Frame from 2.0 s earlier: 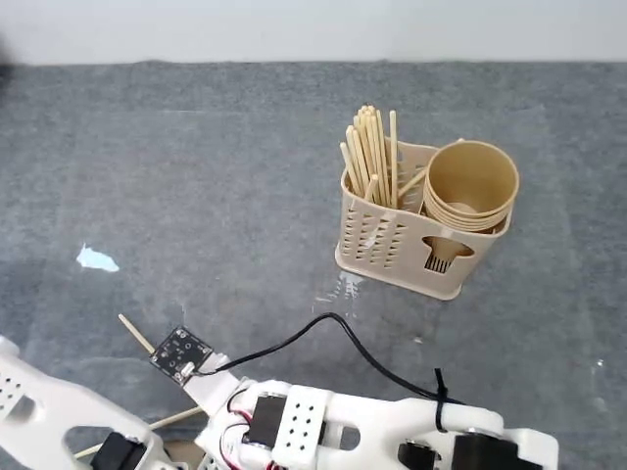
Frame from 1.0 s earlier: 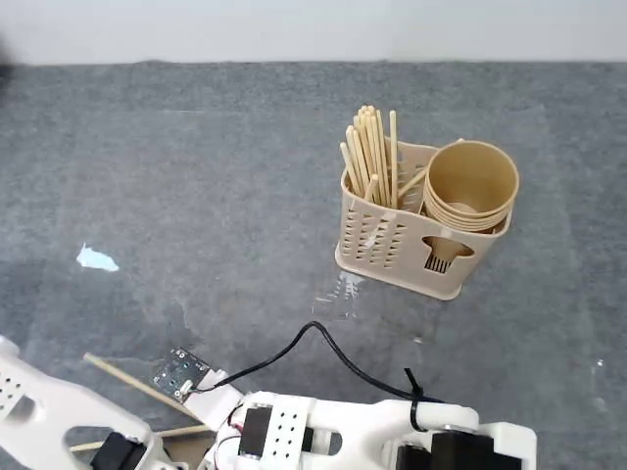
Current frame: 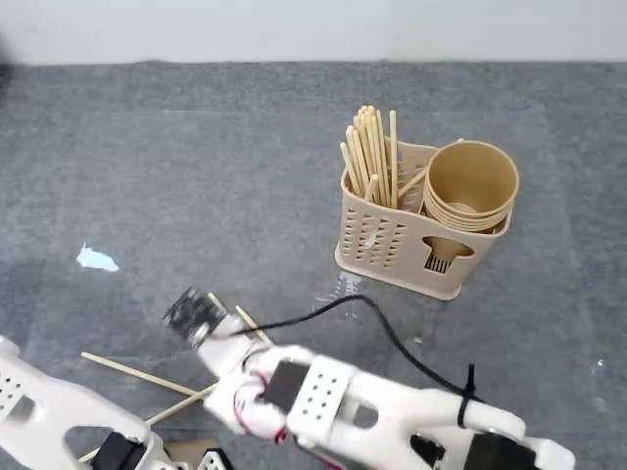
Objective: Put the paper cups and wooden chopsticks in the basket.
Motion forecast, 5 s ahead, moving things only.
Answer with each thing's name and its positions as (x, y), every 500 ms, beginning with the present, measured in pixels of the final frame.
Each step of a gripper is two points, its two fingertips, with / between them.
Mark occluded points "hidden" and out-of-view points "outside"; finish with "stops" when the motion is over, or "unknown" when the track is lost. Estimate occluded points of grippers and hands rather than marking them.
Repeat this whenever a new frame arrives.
wooden chopstick: (168, 385) (168, 385) (168, 385) (168, 387) (170, 388) (172, 389) (190, 374) (221, 355) (227, 359) stops
wooden chopstick: (157, 418) (157, 418) (157, 418) (157, 419) (157, 421) (159, 385) (181, 362) (214, 342) (228, 332) (228, 328) (241, 318)
wooden chopstick: (264, 364) (264, 364) (264, 364) (264, 364) (264, 364) (264, 364) (264, 364) (276, 360) (280, 359) (269, 346) (259, 329)
right gripper: (223, 394)/(240, 368) (218, 400)/(234, 373) (212, 407)/(227, 378) (207, 409)/(219, 382) (206, 408)/(217, 385) (207, 404)/(213, 393) (220, 388)/(226, 379) (241, 367)/(247, 359) (242, 352)/(256, 338) (225, 337)/(247, 317) (228, 317)/(249, 300)

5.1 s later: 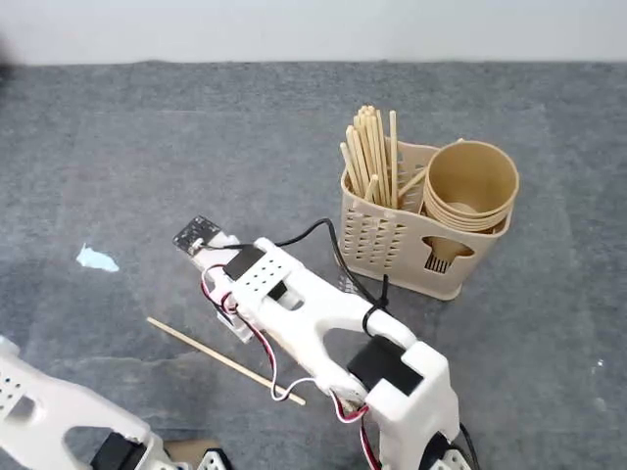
wooden chopstick: (226, 361) (226, 361) (226, 361) (226, 361) (226, 361) (226, 361) (226, 361) (226, 361) (226, 361) (226, 362) (236, 344)
wooden chopstick: (245, 315) (238, 311) (208, 243) (261, 157) (382, 74) (418, 69) (410, 90) hidden (402, 176) stops
wooden chopstick: (257, 325) (257, 326) (245, 291) (269, 181) (378, 95) (412, 86) (408, 106) hidden (388, 173) stops
wooden chopstick: (297, 364) (297, 364) (286, 339) stops
right gripper: (230, 313)/(250, 297) (232, 312)/(239, 305) (221, 268)/(229, 261) (244, 135)/(261, 128) (376, 47)/(398, 47) (412, 48)/(431, 49) (375, 102)/(406, 97) (302, 207)/(344, 193) (240, 336)/(267, 313) (218, 364)/(238, 340) (227, 344)/(246, 324)

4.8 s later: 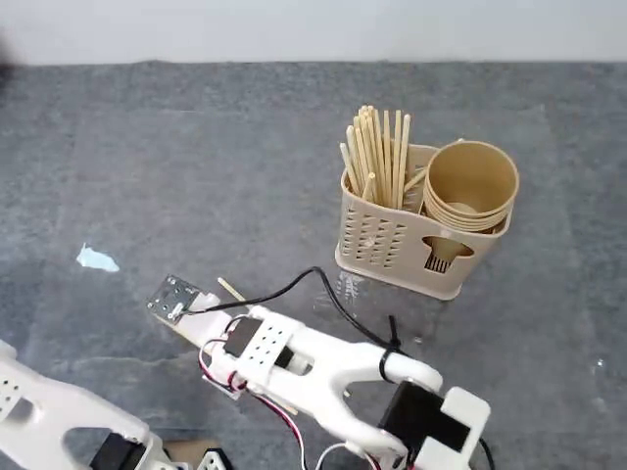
wooden chopstick: (226, 362) (252, 316) (268, 330) (267, 325) (261, 314) (259, 265) (308, 154) (366, 102) (347, 156) (336, 188) hidden
wooden chopstick: (283, 337) (283, 337) (283, 337) (282, 334) (278, 325) (279, 280) (321, 176) (377, 119) (378, 152) (379, 171) (379, 171)
right gripper: (215, 359)/(233, 337) (245, 321)/(265, 304) (254, 328)/(272, 310) (255, 323)/(269, 310) (254, 314)/(264, 304) (257, 273)/(269, 263) (304, 159)/(321, 151) (369, 76)/(387, 71) (386, 99)/(401, 96) (374, 135)/(386, 132) (319, 180)/(331, 174)

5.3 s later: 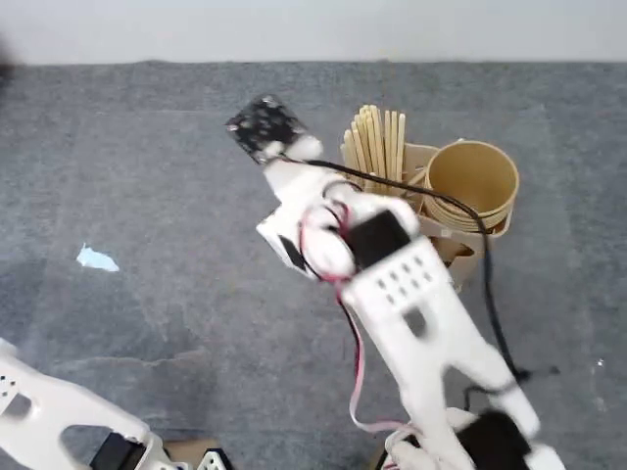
wooden chopstick: hidden hidden hidden (333, 187) (328, 183) (328, 184) (325, 191) (309, 205) (284, 198) (289, 103) (368, 106)
right gripper: (286, 204)/(299, 196) (272, 221)/(292, 205) (277, 223)/(291, 200) (275, 227)/(287, 202) (273, 217)/(282, 198) (276, 214)/(280, 205) (269, 212)/(273, 205) (234, 208)/(237, 200) (199, 169)/(203, 161) (214, 90)/(224, 78) (340, 37)/(358, 29)

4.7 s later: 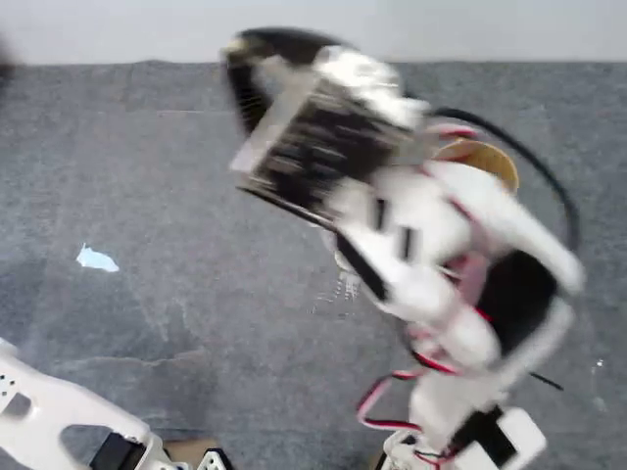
wooden chopstick: (289, 103) (421, 108) (411, 103) (409, 161) (408, 175) (399, 175) (376, 172) (354, 168) (341, 166) stops
wooden chopstick: hidden (399, 176) (399, 176) (395, 175) (395, 175) (386, 174) (364, 170) (342, 167) (329, 164) stops
wooden chopstick: hidden (388, 173) (388, 173) (388, 173) (388, 173) (379, 172) (358, 168) (336, 165) (323, 163) stops
wooden chopstick: hidden (380, 171) (380, 171) (380, 171) (380, 171) (371, 170) (349, 166) (327, 163) (313, 161) stops
beige plastic basket: (421, 221) (421, 221) (421, 221) (421, 221) (421, 221) (412, 220) (389, 216) (366, 213) (353, 211) stops
stack of brown paper cups: (468, 196) (468, 196) (468, 196) (468, 196) (468, 196) (458, 194) (433, 190) (408, 186) (393, 183) stops
right gripper: (227, 51)/(241, 36) (415, 28)/(436, 24) (409, 7)/(426, 5) (415, 22)/(453, 16) (521, 89)/(554, 86) (580, 145)/(603, 145) (531, 165)/(549, 165) (482, 184)/(495, 184) (459, 200)/(469, 200) (477, 211)/(486, 210) (470, 233)/(479, 230)

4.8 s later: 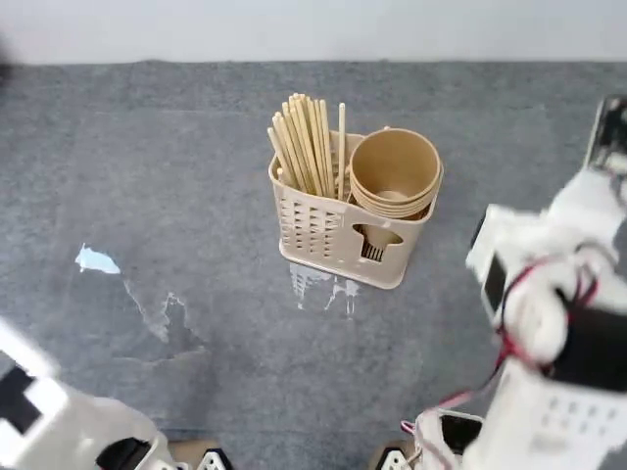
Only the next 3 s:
left gripper: outside (67, 257)/(76, 253) (96, 267)/(105, 264) (146, 285)/(154, 283) (185, 304)/(192, 303) (186, 319)/(193, 318) (186, 323)/(193, 322)
right gripper: (487, 217)/(497, 215) (444, 257)/(453, 252) (419, 284)/(427, 279) (405, 303)/(413, 299) (394, 325)/(402, 322) (396, 343)/(403, 340) (397, 345)/(404, 342)

